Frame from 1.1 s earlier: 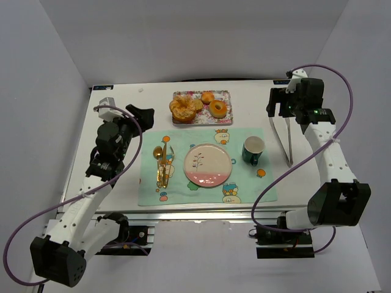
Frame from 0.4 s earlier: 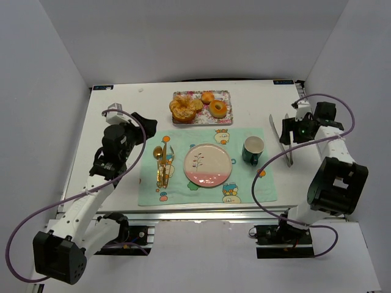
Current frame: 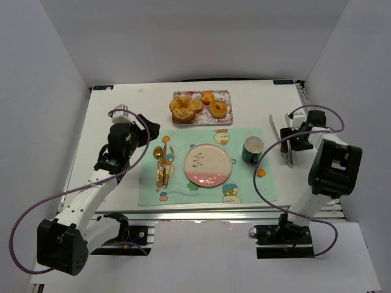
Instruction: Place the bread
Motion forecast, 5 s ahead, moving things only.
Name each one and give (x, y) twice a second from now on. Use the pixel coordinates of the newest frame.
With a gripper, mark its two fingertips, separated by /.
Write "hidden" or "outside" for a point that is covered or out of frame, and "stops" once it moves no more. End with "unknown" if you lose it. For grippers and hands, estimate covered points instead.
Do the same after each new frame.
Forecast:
metal tongs: (283, 140) (284, 139) (280, 131) (256, 107) (239, 97) (229, 101) (223, 108) (221, 110) (219, 113) stops
robot's left gripper: (145, 131)/(158, 125) (146, 131)/(160, 125) (146, 131)/(160, 125) (146, 126)/(160, 120) (146, 124)/(159, 117) stops
robot's right gripper: (282, 151)/(298, 149) (280, 145)/(294, 144) (286, 142)/(287, 142) (267, 105)/(270, 103) (240, 102)/(243, 100) (229, 106)/(232, 105) (221, 111)/(225, 112) (219, 113)/(224, 116) (217, 117)/(222, 121) (215, 115)/(220, 119) (215, 118)/(218, 121)

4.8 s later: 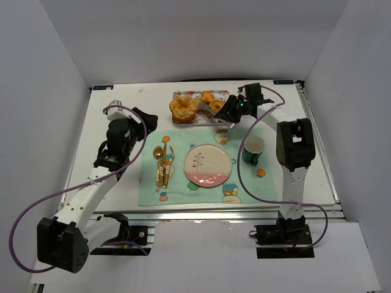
metal tongs: (217, 114) (216, 114) (218, 105) (222, 102) (228, 88) (233, 110) (237, 151) (239, 155) (238, 148) (265, 133) (284, 130)
yellow bread slice: (192, 105) (192, 104) (195, 97) (198, 93) (202, 74) (193, 104) (197, 157) (201, 163) stops
large round orange bread: (183, 109) (183, 109) (185, 105) (187, 104) stops
robot's left gripper: (144, 124)/(156, 116) (144, 124)/(156, 117) (143, 124)/(156, 116) (144, 124)/(156, 116) (144, 123)/(156, 115) (143, 122)/(155, 114) (144, 125)/(156, 118) (143, 127)/(155, 120) (143, 127)/(155, 120) (156, 126)/(156, 126) (160, 137)/(167, 134)
robot's right gripper: (215, 117)/(219, 121) (214, 117)/(215, 118) (217, 109)/(219, 109) (221, 105)/(223, 106) (226, 93)/(227, 93) (235, 105)/(237, 104) (239, 158)/(240, 156) (240, 160)/(243, 157) (239, 153)/(242, 149) (260, 117)/(261, 117) (285, 139)/(287, 139)

